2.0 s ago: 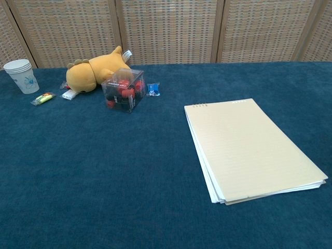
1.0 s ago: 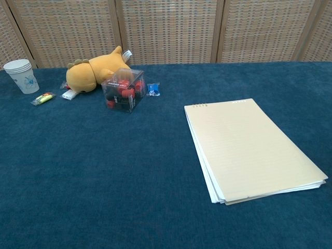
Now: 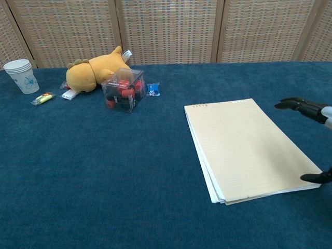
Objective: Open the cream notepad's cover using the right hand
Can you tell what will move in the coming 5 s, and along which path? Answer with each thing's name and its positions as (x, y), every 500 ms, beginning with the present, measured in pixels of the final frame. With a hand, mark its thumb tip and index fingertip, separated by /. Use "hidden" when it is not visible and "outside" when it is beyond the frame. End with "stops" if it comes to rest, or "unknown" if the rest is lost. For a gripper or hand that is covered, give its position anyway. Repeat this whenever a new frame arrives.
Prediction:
cream spiral notepad: (250, 150) (250, 150) (250, 150) (250, 150) (250, 150) (250, 150) (249, 150) (247, 147) (238, 135) (234, 133) (229, 127)
black and silver robot hand: (301, 177)/(274, 106) (280, 187)/(256, 118) (263, 192)/(242, 125) (263, 190)/(242, 127) (268, 188)/(250, 129) (277, 187)/(260, 131) (282, 195)/(262, 132) (275, 188)/(258, 128) (270, 162)/(257, 114) (263, 155)/(253, 100) (258, 143)/(251, 94)

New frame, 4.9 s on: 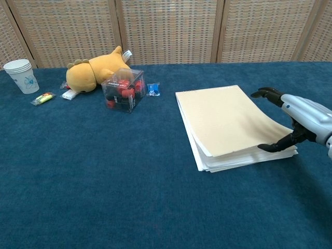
cream spiral notepad: (230, 128) (228, 124) (227, 123) (227, 123) (227, 123) (227, 123) (227, 123) (227, 122) (228, 119) (231, 121) (235, 126)
black and silver robot hand: (258, 146)/(251, 95) (257, 132)/(253, 86) (256, 125)/(254, 78) (249, 123)/(245, 88) (246, 115)/(250, 94) (245, 112)/(254, 98) (246, 113)/(256, 101) (247, 105)/(258, 99) (250, 95)/(262, 96) (257, 101)/(271, 102) (264, 109)/(279, 109)

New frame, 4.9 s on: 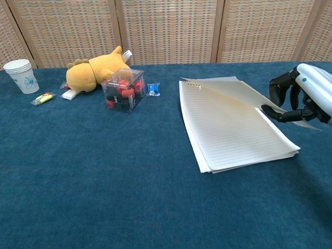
cream spiral notepad: (233, 124) (243, 135) (252, 145) (262, 155) (275, 165) (288, 175) (303, 182) (308, 188) (302, 177) (291, 160) (282, 149)
black and silver robot hand: (262, 106)/(277, 106) (272, 118)/(288, 119) (285, 129)/(303, 132) (305, 140)/(323, 142) (329, 153)/(331, 152) outside outside outside outside outside (278, 54)/(295, 51)

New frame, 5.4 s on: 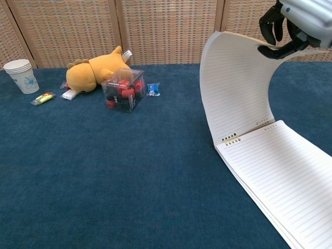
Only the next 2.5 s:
cream spiral notepad: (277, 145) (273, 143) (269, 140) (266, 140) (268, 157) (268, 157)
black and silver robot hand: (258, 48)/(273, 45) (245, 60)/(247, 39) (233, 70)/(220, 26) (226, 65)/(204, 5) (235, 66)/(213, 4) (271, 81)/(248, 19)

